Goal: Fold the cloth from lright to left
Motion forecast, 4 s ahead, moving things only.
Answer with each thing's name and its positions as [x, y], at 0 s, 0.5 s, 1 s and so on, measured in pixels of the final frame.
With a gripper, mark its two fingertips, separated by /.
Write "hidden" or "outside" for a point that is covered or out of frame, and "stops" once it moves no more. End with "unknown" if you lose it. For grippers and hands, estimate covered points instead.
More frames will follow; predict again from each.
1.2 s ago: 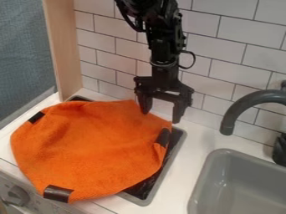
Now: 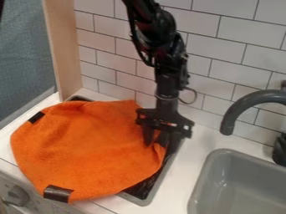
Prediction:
orange cloth: [90, 149] [90, 149] [89, 149] [83, 150] [77, 150] [74, 150] stops
black robot gripper: [148, 145]/[171, 153] [158, 147]/[168, 152] [158, 142]/[166, 146] [137, 126]/[144, 129] [103, 119]/[110, 121] [84, 123]/[95, 126] [81, 119]/[100, 123] [80, 111]/[106, 117] [79, 106]/[110, 113]

